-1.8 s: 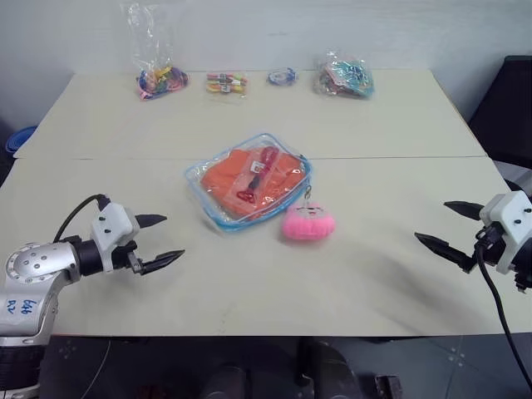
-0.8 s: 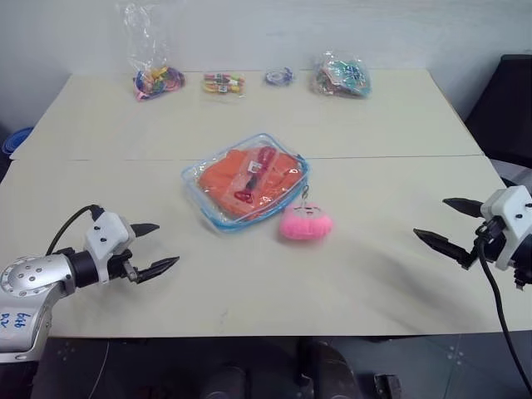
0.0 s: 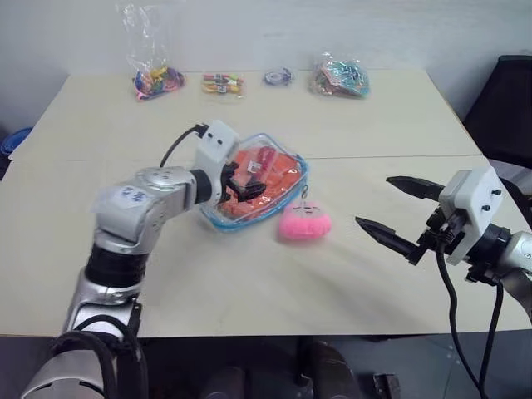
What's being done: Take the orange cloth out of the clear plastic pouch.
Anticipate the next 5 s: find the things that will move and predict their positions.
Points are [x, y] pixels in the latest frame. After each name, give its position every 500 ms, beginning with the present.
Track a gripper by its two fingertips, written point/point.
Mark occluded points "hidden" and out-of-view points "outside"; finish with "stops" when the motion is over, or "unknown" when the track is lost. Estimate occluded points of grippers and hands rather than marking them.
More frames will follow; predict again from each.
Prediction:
red lanyard in clear packet: [255, 175] [255, 175] [180, 184] [105, 192] [79, 201] stops
clear plastic pouch with blue trim: [248, 182] [248, 182] [248, 182] [248, 182] [248, 182] [248, 182] [248, 182] [248, 184] [255, 186] [262, 186] [266, 185]
orange cloth: [251, 180] [251, 180] [251, 180] [251, 180] [251, 180] [251, 180] [251, 180] [252, 183] [258, 185] [265, 184] [269, 183]
pink plush keychain: [307, 222] [307, 222] [307, 222] [307, 222] [307, 222] [307, 222] [307, 222] [308, 223] [312, 229] [314, 235] [315, 237]
left gripper: [239, 165]/[266, 186] [254, 180]/[275, 195] [179, 186]/[194, 196] [105, 192]/[113, 196] [88, 171]/[104, 177] [171, 186]/[188, 204] [228, 209]/[238, 230] [225, 217]/[229, 229] [222, 220]/[222, 225] [226, 212]/[223, 220] [234, 204]/[230, 221]
right gripper: [386, 179]/[355, 217] [386, 190]/[354, 225] [374, 188]/[345, 227] [362, 187]/[337, 228] [358, 184]/[337, 227] [365, 189]/[342, 230] [373, 194]/[348, 233] [375, 196]/[349, 235] [369, 219]/[351, 262] [369, 236]/[355, 281] [374, 231]/[358, 276]

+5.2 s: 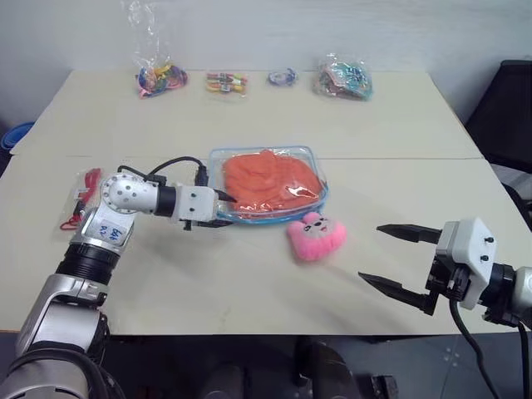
clear plastic pouch with blue trim: [267, 185] [266, 185] [259, 195] [255, 198] [256, 198] [256, 198] [256, 198] [258, 197] [255, 197] stops
orange cloth: [270, 183] [269, 183] [263, 193] [260, 197] [261, 197] [262, 196] [263, 196] [264, 196] [260, 197] stops
pink plush keychain: [316, 237] [316, 237] [317, 250] [318, 254] [318, 254] [318, 254] [320, 255] [304, 268] [291, 267] [289, 262] [287, 259]
left gripper: [238, 201]/[234, 223] [236, 209]/[232, 221] [223, 218]/[221, 224] [240, 225]/[235, 235] [277, 231]/[266, 249] [313, 237]/[298, 263] [328, 244]/[312, 269] [306, 263]/[299, 273] [291, 262]/[287, 270] [288, 256]/[285, 265] [287, 253]/[284, 262]
right gripper: [376, 228]/[358, 273] [376, 227]/[358, 271] [375, 231]/[359, 276] [377, 231]/[360, 276] [381, 228]/[361, 272] [385, 226]/[363, 267] [390, 231]/[364, 271] [379, 225]/[355, 266] [342, 210]/[327, 248] [314, 214]/[307, 240] [295, 225]/[297, 232]

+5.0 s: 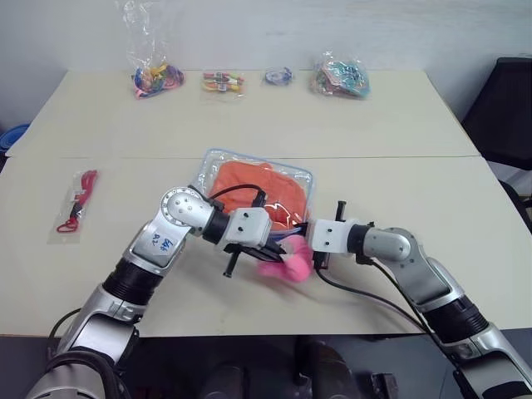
clear plastic pouch with blue trim: [253, 197] [283, 199] [296, 214] [292, 221] [286, 223] [285, 223] [285, 223] [291, 221] [300, 225] [307, 225] [310, 223]
orange cloth: [257, 196] [285, 199] [297, 216] [295, 220] [290, 223] [289, 224] [289, 224] [294, 221] [302, 224] [309, 223] [312, 220]
pink plush keychain: [287, 259] [248, 246] [205, 226] [183, 222] [185, 227] [183, 228] [183, 229] [186, 230] [206, 237] [215, 242] [217, 243]
left gripper: [287, 253]/[284, 262] [243, 240]/[241, 249] [200, 217]/[201, 227] [178, 213]/[181, 222] [189, 217]/[191, 240] [205, 189]/[204, 222] [237, 212]/[225, 242] [244, 217]/[237, 234] [257, 233]/[256, 238] [267, 235]/[268, 239] [271, 230]/[271, 234]
right gripper: [294, 225]/[297, 231] [324, 228]/[328, 235] [335, 246]/[339, 253] [339, 249]/[343, 257] [338, 231]/[338, 263] [353, 230]/[339, 275] [351, 222]/[331, 267] [354, 221]/[331, 265] [354, 225]/[330, 267] [344, 235]/[328, 263] [340, 235]/[327, 257]

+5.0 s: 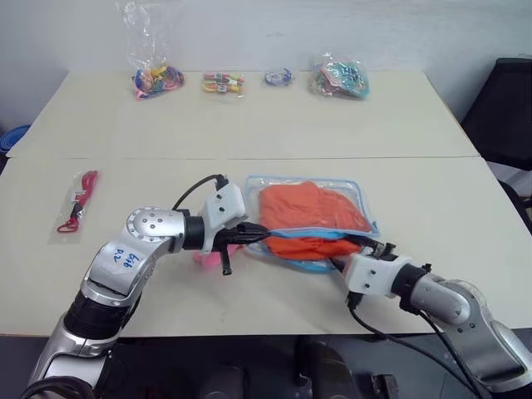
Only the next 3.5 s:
clear plastic pouch with blue trim: [310, 223] [311, 221] [309, 216] [307, 209] [308, 205] [302, 200] stops
orange cloth: [312, 220] [312, 219] [309, 214] [307, 209] [308, 225] [357, 243] [406, 234] [439, 234]
pink plush keychain: [217, 243] [221, 243] [225, 244] [228, 246] [231, 244] [224, 241] stops
left gripper: [270, 230]/[271, 234] [276, 227]/[277, 232] [280, 225]/[281, 228] [283, 222]/[285, 225] [283, 204]/[285, 208] [269, 214]/[269, 218] [262, 211]/[262, 226] [258, 201]/[256, 230]
right gripper: [341, 235]/[327, 257] [321, 234]/[318, 258] [312, 227]/[314, 246] [313, 224]/[316, 232] [312, 242]/[314, 250] [374, 221]/[386, 233] [429, 219]/[432, 231] [451, 248]/[450, 255]

